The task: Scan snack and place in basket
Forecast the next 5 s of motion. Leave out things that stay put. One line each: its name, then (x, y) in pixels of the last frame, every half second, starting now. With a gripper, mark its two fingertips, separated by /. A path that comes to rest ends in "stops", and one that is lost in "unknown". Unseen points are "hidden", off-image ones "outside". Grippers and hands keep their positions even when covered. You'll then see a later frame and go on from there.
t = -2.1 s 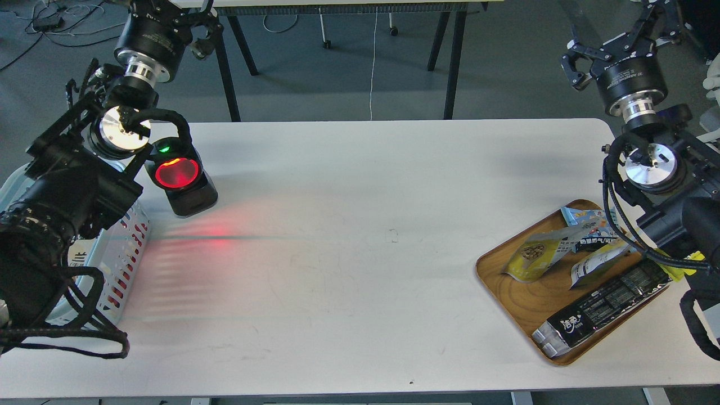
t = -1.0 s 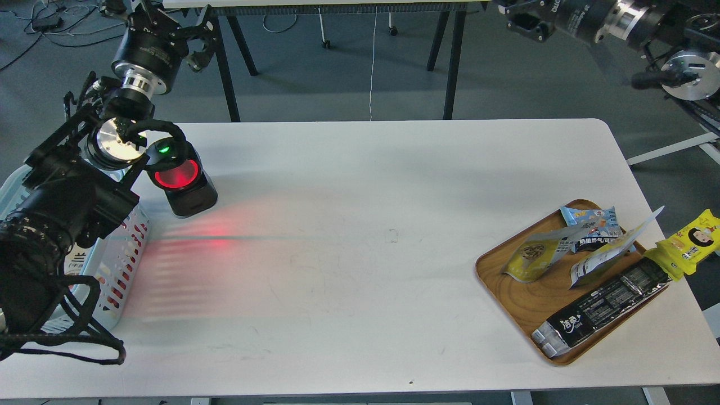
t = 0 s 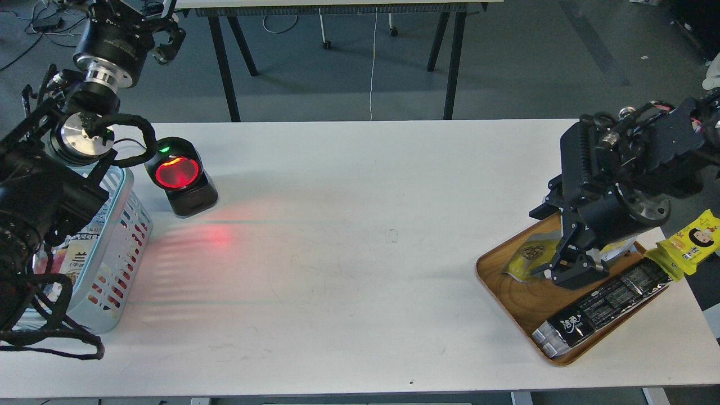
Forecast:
yellow and white snack pouch: (544, 252) (540, 250) (534, 246) (484, 207) (391, 194) (360, 197) (347, 214) (357, 230) stops
robot's left gripper: outside/(176, 10) outside/(175, 11) outside/(173, 10) outside/(173, 11) outside/(173, 11) outside/(175, 12) outside/(176, 12) outside/(174, 12) outside/(172, 0) outside (355, 32)/(323, 40)
robot's right gripper: (539, 277)/(538, 226) (547, 242)/(548, 221) (546, 237)/(546, 237) (501, 193)/(501, 193) (393, 184)/(393, 184) (372, 186)/(372, 186) (357, 206)/(357, 204) (360, 219)/(361, 205) (332, 195)/(344, 146) (419, 89)/(450, 75) outside/(524, 26)

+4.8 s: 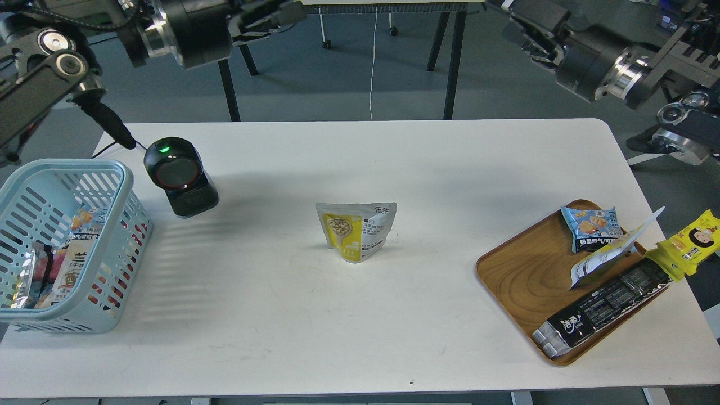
yellow and white snack pouch: (357, 230) (357, 230) (357, 230) (357, 230) (356, 228) (337, 216) (254, 188) (214, 190) (212, 193) (223, 192) (220, 190)
robot's left gripper: outside/(289, 15) (397, 155)/(366, 115) (372, 210)/(354, 166) (361, 214)/(347, 185) (362, 208)/(360, 205) (353, 196)/(353, 196) (226, 164)/(226, 164) (199, 164)/(199, 164) (209, 169)/(209, 169) (214, 161)/(214, 161) (229, 172)/(229, 172)
robot's right gripper: (485, 9)/(501, 36) outside/(574, 22) (614, 21)/(564, 59) (603, 22)/(554, 60) (596, 22)/(548, 60) (597, 16)/(549, 55) (599, 1)/(549, 41) outside/(546, 33) outside/(547, 30) stops

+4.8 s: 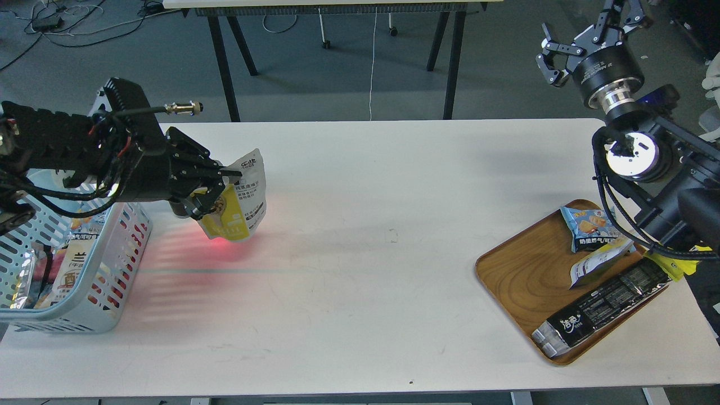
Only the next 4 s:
yellow and white snack pouch: (233, 198) (199, 176) (166, 154) (107, 150) (89, 173) (71, 195) stops
robot's left gripper: (230, 172)/(230, 172) (223, 164)/(223, 164) (184, 122)/(184, 122) (38, 118)/(38, 118) (15, 154)/(1, 146) (67, 91)/(21, 80) outside outside unknown
robot's right gripper: outside/(546, 26) outside/(546, 23) outside/(550, 14) outside/(532, 17) outside/(533, 12) outside/(537, 12) outside outside unknown

